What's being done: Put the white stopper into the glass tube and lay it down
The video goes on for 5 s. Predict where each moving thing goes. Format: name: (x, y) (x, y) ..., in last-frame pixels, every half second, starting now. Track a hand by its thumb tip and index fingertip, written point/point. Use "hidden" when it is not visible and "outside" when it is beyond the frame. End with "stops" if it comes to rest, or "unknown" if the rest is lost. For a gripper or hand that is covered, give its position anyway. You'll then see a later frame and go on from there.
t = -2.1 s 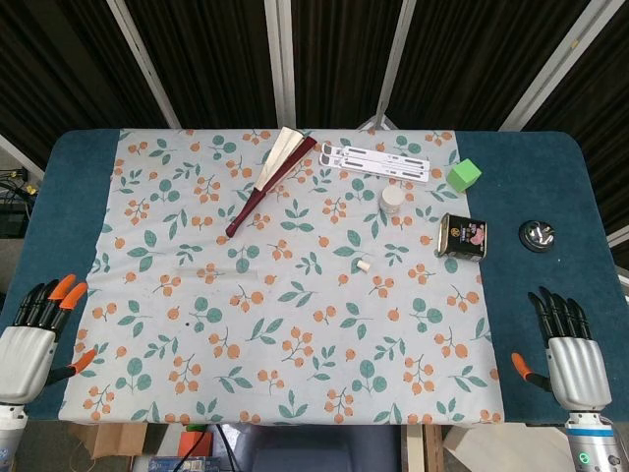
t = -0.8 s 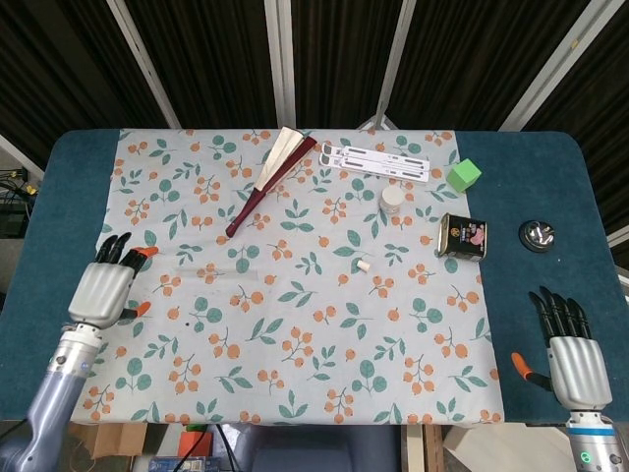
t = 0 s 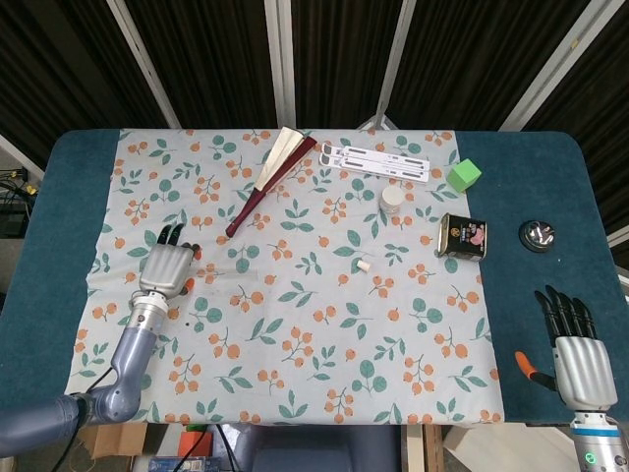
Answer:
clear glass tube: (216, 273) (216, 273) (216, 273) (219, 270) (226, 257) (236, 236) (233, 224) (225, 219) (222, 216) stops
left robot hand: (192, 282)/(199, 254) (194, 280)/(200, 261) (195, 277)/(201, 263) (198, 273)/(202, 261) (201, 264)/(206, 250) (208, 242)/(212, 228) (207, 231)/(211, 217) (199, 224)/(203, 210) (197, 222)/(201, 208) (195, 217)/(199, 205) (195, 217)/(200, 205)
right robot hand: (518, 353)/(537, 291) (517, 352)/(537, 291) (516, 352)/(535, 290) (517, 352)/(537, 291) (515, 350)/(535, 288) (474, 309)/(485, 259) (400, 282)/(401, 252) (367, 283)/(369, 255) (359, 278)/(364, 249) (359, 275)/(367, 237) (368, 271)/(375, 234)

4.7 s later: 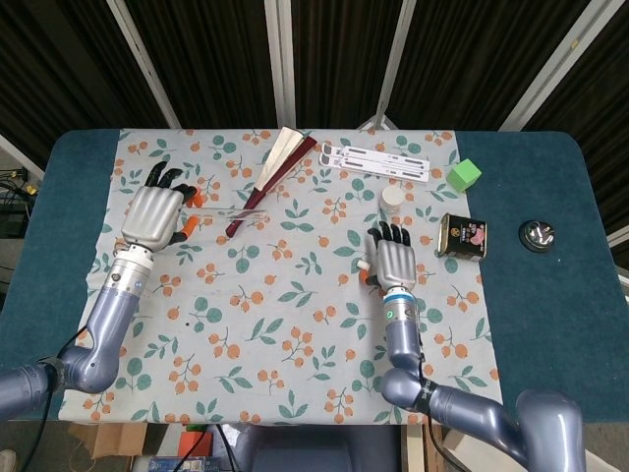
small white stopper: (364, 265) (366, 263) (363, 260) (361, 259) (361, 259) (361, 259) (362, 258) (364, 256) (365, 254) stops
right robot hand: (363, 272)/(370, 235) (371, 270)/(378, 233) (370, 264)/(377, 227) (366, 260)/(373, 222) (360, 263)/(365, 233) (358, 266)/(361, 242) (360, 265)/(364, 242) (363, 262)/(368, 243) (365, 260)/(369, 247) (365, 258)/(369, 246) (365, 255)/(369, 244)

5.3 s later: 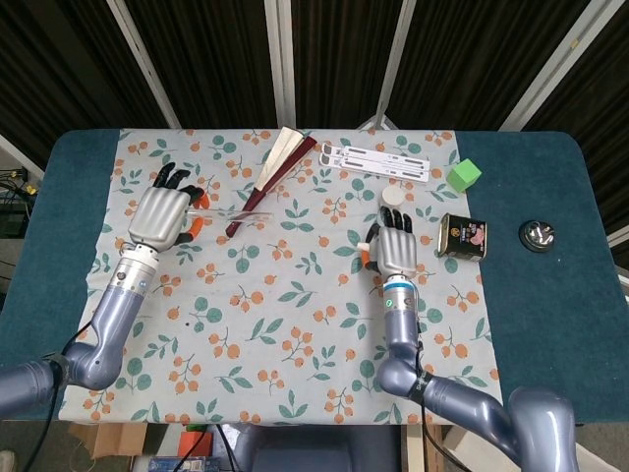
clear glass tube: (226, 214) (252, 226) (269, 226) (277, 221) (284, 217) (288, 215) (291, 214) (297, 214) stops
small white stopper: (364, 247) (381, 225) (397, 204) (399, 197) (390, 194) (376, 195) (363, 200) (357, 204) stops
left robot hand: (200, 219)/(205, 206) (227, 231)/(231, 219) (247, 234)/(251, 221) (259, 231)/(261, 217) (265, 227)/(267, 214) (268, 224)/(271, 211) (271, 223)/(274, 210) (277, 224)/(280, 210) stops
right robot hand: (365, 252)/(368, 241) (382, 231)/(386, 220) (398, 211)/(403, 198) (401, 204)/(404, 191) (392, 200)/(394, 187) (381, 201)/(380, 186) (370, 206)/(367, 188) (364, 208)/(360, 190) stops

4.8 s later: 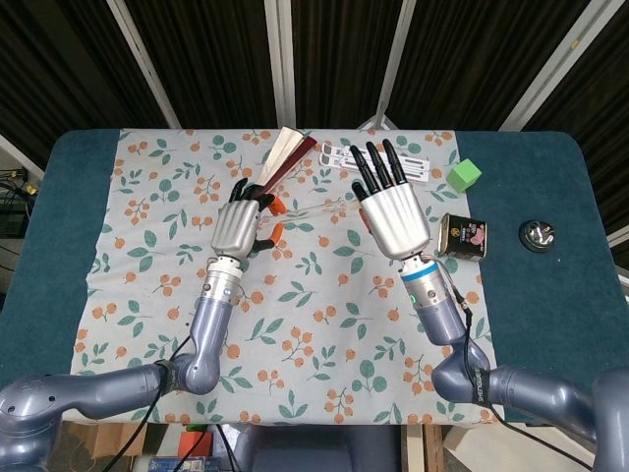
left robot hand: (281, 224)/(284, 211) (282, 225)/(286, 212) (281, 227)/(284, 214) (279, 230)/(282, 216) (278, 232)/(281, 218) (281, 233)/(283, 219) (283, 233)/(285, 220) (285, 233)/(287, 220) (287, 232)/(289, 219) (289, 232)/(291, 219) (292, 232)/(295, 219)
right robot hand: (361, 209)/(357, 192) (361, 209)/(357, 192) (362, 209)/(358, 192) (362, 209)/(358, 192) (358, 210)/(353, 193) (356, 212)/(351, 195) (355, 213)/(349, 196) (353, 214)/(347, 197) (352, 215)/(346, 198) (353, 215)/(347, 199) (358, 217)/(335, 175)

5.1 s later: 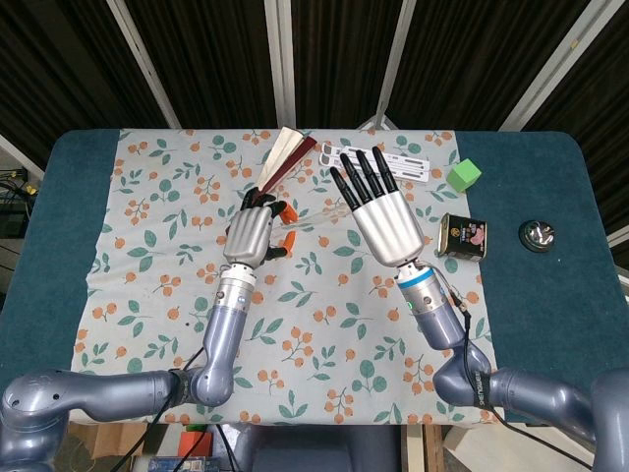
clear glass tube: (310, 220) (303, 218) (291, 218) (294, 223) (305, 231) (293, 256) (278, 273) (275, 282) stops
small white stopper: (348, 209) (346, 206) (333, 208) (337, 214) (348, 223) (336, 255) (319, 273) (316, 284) stops
left robot hand: (293, 232)/(296, 219) (283, 231)/(286, 217) (269, 231)/(272, 217) (273, 236)/(276, 223) (283, 241)/(286, 228) (270, 263)/(273, 249) (255, 278)/(258, 266) (252, 286)/(255, 273) (247, 291)/(255, 251) (213, 278)/(214, 212) (144, 330)/(138, 263)
right robot hand: (359, 217)/(332, 169) (377, 216)/(352, 163) (395, 216)/(374, 162) (392, 218)/(375, 174) (386, 222)/(369, 177) (395, 222)/(378, 178) (402, 222)/(384, 178) (403, 222)/(385, 178) (411, 223)/(397, 177) (449, 246)/(456, 184) (514, 316)/(534, 255)

